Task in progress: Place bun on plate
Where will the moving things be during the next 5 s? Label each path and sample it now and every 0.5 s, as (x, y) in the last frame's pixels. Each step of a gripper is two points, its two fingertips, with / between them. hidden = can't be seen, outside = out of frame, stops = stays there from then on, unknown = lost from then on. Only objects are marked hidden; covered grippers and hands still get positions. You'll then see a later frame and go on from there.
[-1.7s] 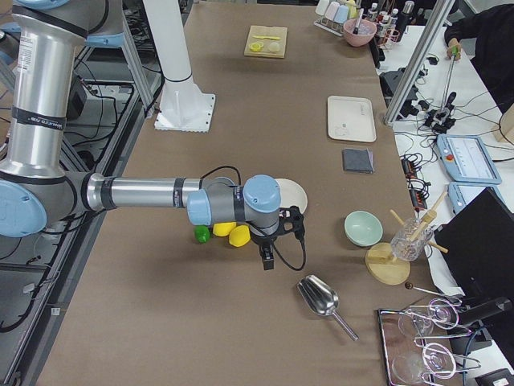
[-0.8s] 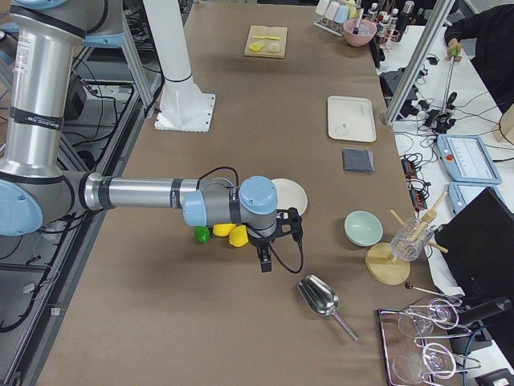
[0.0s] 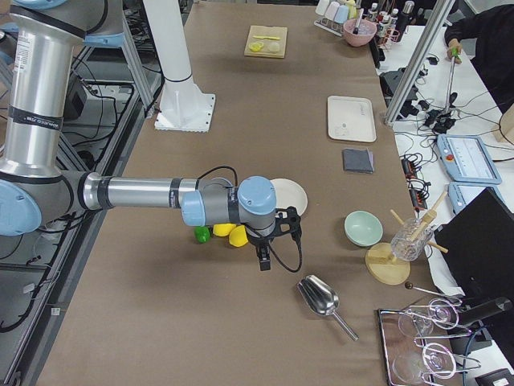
robot's left gripper: outside outside outside outside outside/(283, 6) (282, 20)/(281, 27) (278, 36)/(276, 43) (273, 45)/(272, 52) (273, 49)/(272, 54) stops

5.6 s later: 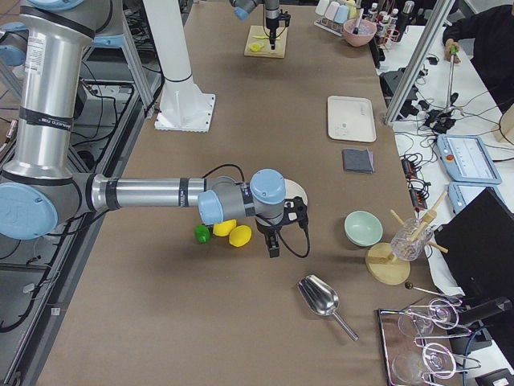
pale round bun: (274, 47) (278, 48) (280, 50) (278, 56) (277, 62) (272, 69) (268, 76) (266, 84) hidden hidden hidden
round cream plate: (283, 199) (283, 199) (283, 199) (282, 199) (282, 198) (283, 171) (282, 142) (276, 119) (273, 111) stops
robot's left gripper: (273, 50)/(273, 50) (275, 48)/(275, 49) (279, 55)/(279, 56) (279, 60)/(279, 61) (275, 67)/(275, 68) (269, 72)/(270, 74) (265, 81)/(266, 83) (264, 89)/(264, 91) (264, 96)/(265, 98) (267, 104)/(267, 106) (268, 109)/(269, 111)
robot's right gripper: (267, 226)/(273, 252) (276, 211)/(278, 235) (287, 207)/(289, 227) (287, 210)/(290, 227) (286, 217)/(287, 224) (288, 197)/(288, 198) (284, 151)/(283, 152) (273, 130)/(273, 131) (268, 124)/(268, 124) (268, 117)/(266, 127) (277, 114)/(273, 131)

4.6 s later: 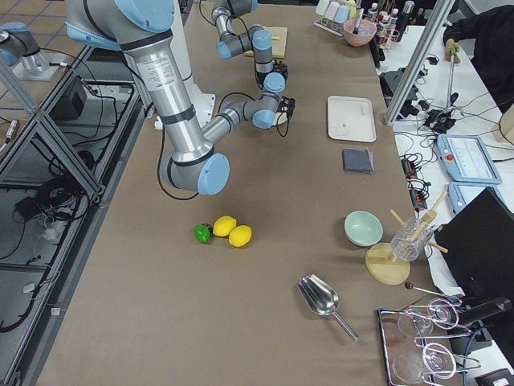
robot's left gripper: (267, 105)/(268, 107) (268, 109)/(269, 112) (267, 108)/(269, 114) (272, 90)/(273, 100) (284, 58)/(282, 68) (295, 24)/(290, 33) (293, 8)/(289, 16) (287, 2)/(284, 10) stops
robot's right gripper: (270, 115)/(267, 128) (280, 117)/(276, 134) (286, 129)/(282, 148) (286, 141)/(282, 162) (286, 170)/(286, 192) (286, 207)/(290, 231) (285, 235)/(292, 262) (289, 236)/(296, 262) (290, 233)/(297, 260) (292, 231)/(299, 257) (295, 228)/(303, 254)

